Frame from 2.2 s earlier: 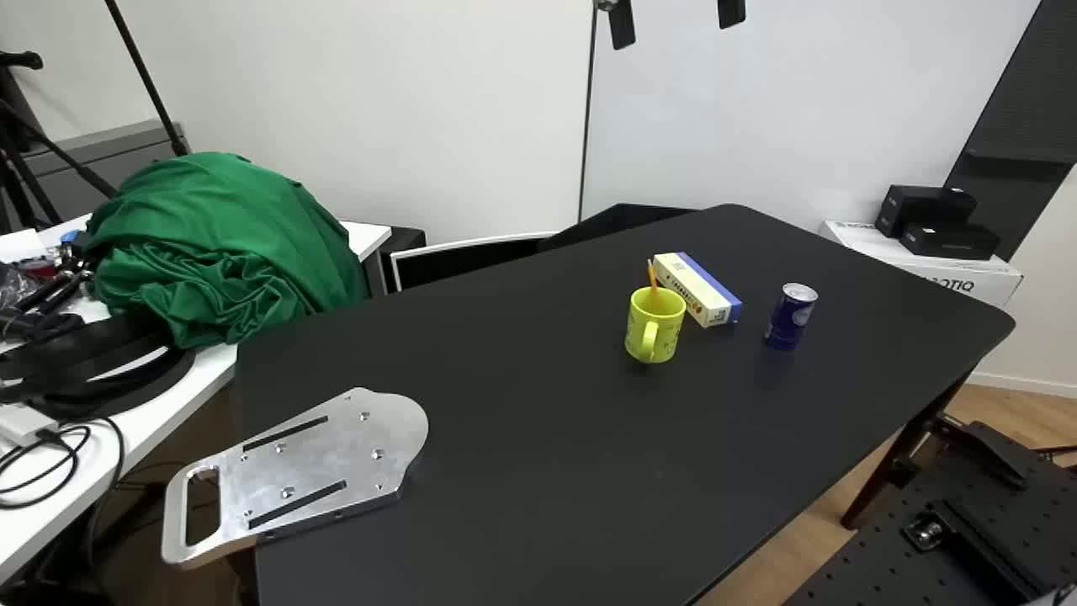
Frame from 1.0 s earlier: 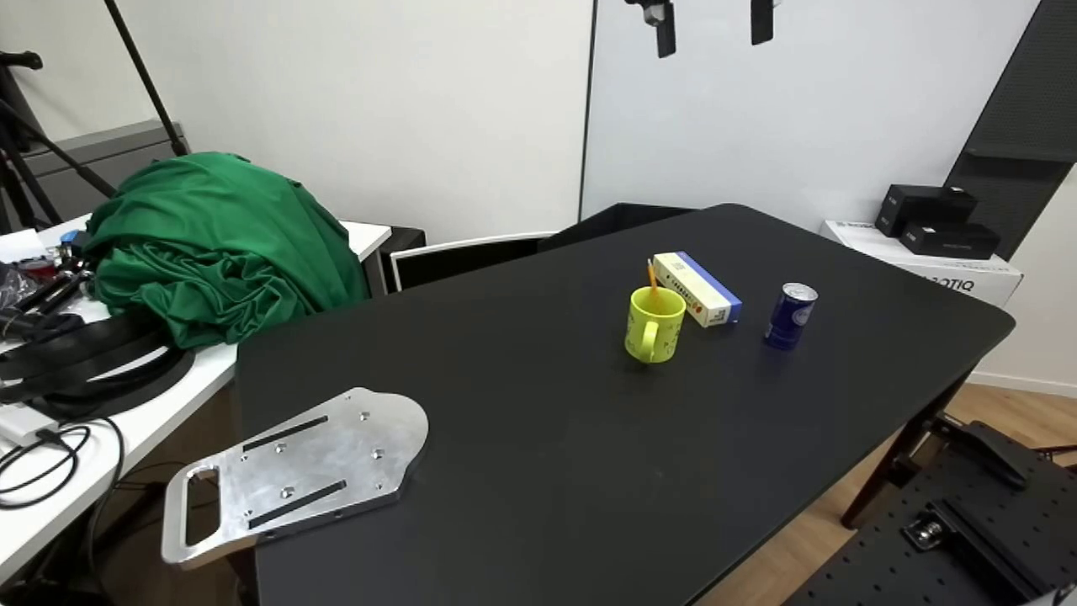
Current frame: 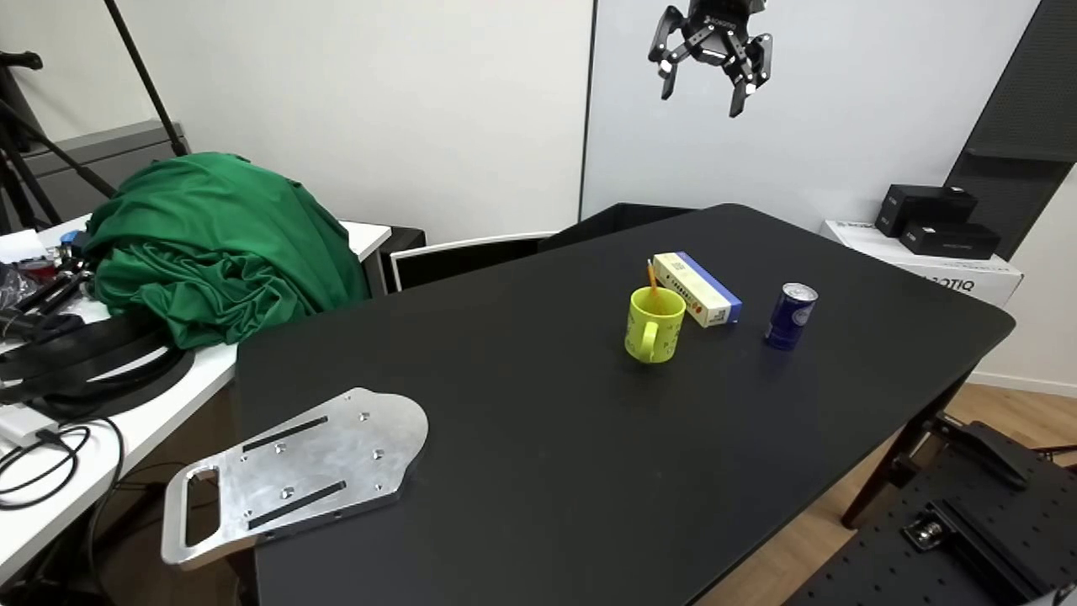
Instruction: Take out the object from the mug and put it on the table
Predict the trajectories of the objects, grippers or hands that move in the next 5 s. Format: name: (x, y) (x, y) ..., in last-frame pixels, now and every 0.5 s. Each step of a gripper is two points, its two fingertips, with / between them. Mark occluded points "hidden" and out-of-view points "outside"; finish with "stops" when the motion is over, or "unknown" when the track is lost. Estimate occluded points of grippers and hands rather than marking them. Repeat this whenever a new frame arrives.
gripper: (732, 116)/(669, 99) (698, 146)/(641, 130) (690, 181)/(635, 168) (680, 214)/(626, 201) (680, 214)/(626, 201) (687, 236)/(632, 217) (670, 254)/(618, 235) (669, 264)/(617, 250) (675, 277)/(623, 265) (681, 279)/(629, 268) (684, 281)/(631, 273)

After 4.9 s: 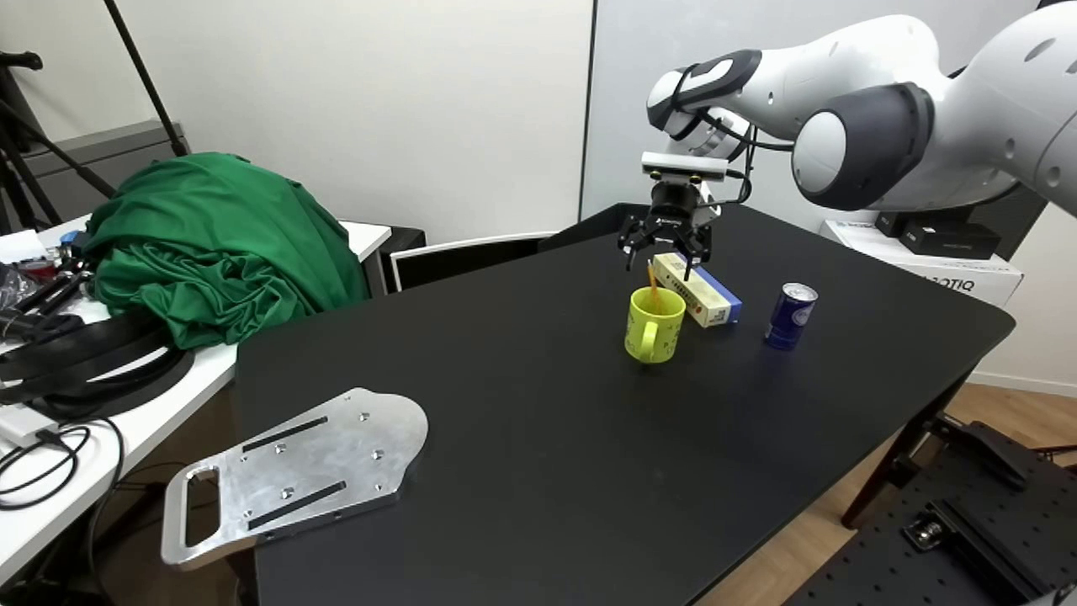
orange hex key: (655, 305) (655, 305) (655, 305) (655, 305) (655, 305) (654, 303) (652, 294) (645, 268) (636, 228) (624, 217) (612, 247)
gripper: (684, 280)/(631, 271) (684, 282)/(631, 276) (671, 284)/(640, 280) (680, 282)/(633, 276) (682, 282)/(634, 277) (667, 284)/(646, 282) (655, 275)/(649, 274) (649, 245)/(642, 244) (641, 203)/(634, 202) (631, 186)/(623, 185) (612, 217)/(605, 216)

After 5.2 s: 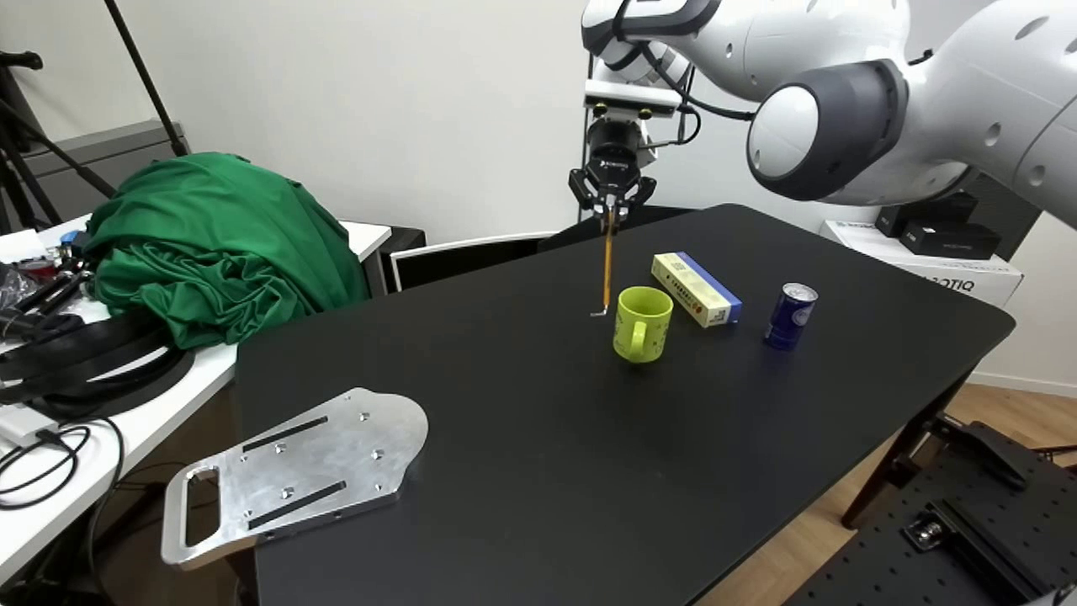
orange hex key: (608, 263) (624, 297) (640, 331) (651, 355) (645, 362) (649, 362) (649, 367) (647, 375) (645, 383) (642, 393) (638, 397)
gripper: (613, 235)/(606, 234) (626, 275)/(619, 275) (642, 312)/(635, 313) (651, 318)/(644, 319) (641, 324)/(635, 326) (642, 326)/(637, 328) (641, 327)/(637, 329) (634, 332)/(630, 335) (629, 346)/(625, 348) (619, 358)/(616, 361) (611, 359)/(604, 365)

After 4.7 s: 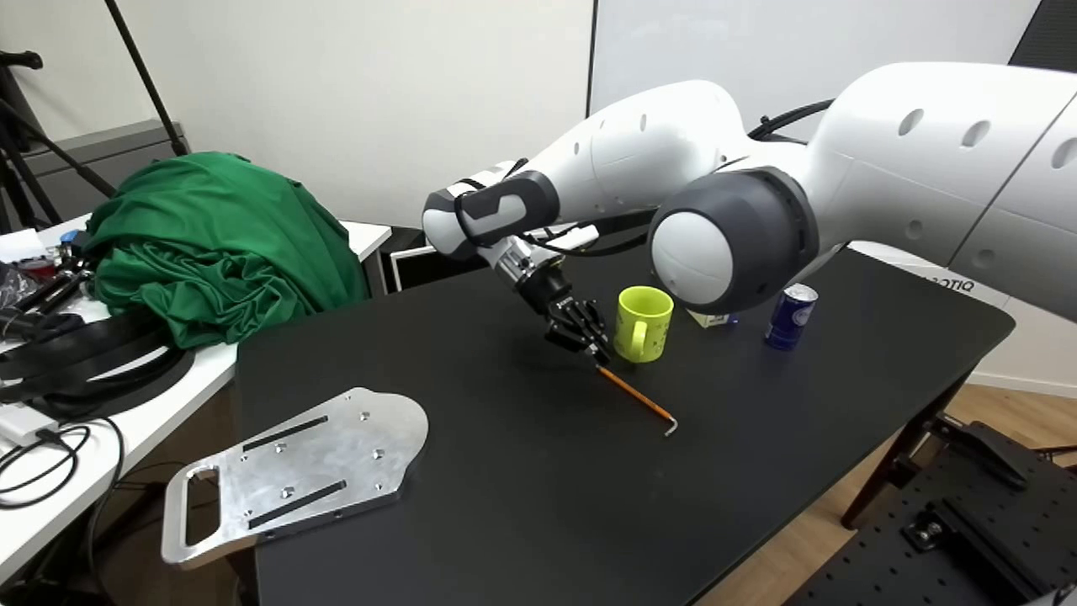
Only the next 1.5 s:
gripper: (612, 360)/(609, 363) (613, 354)/(599, 366) (611, 329)/(584, 351) (581, 301)/(549, 317)

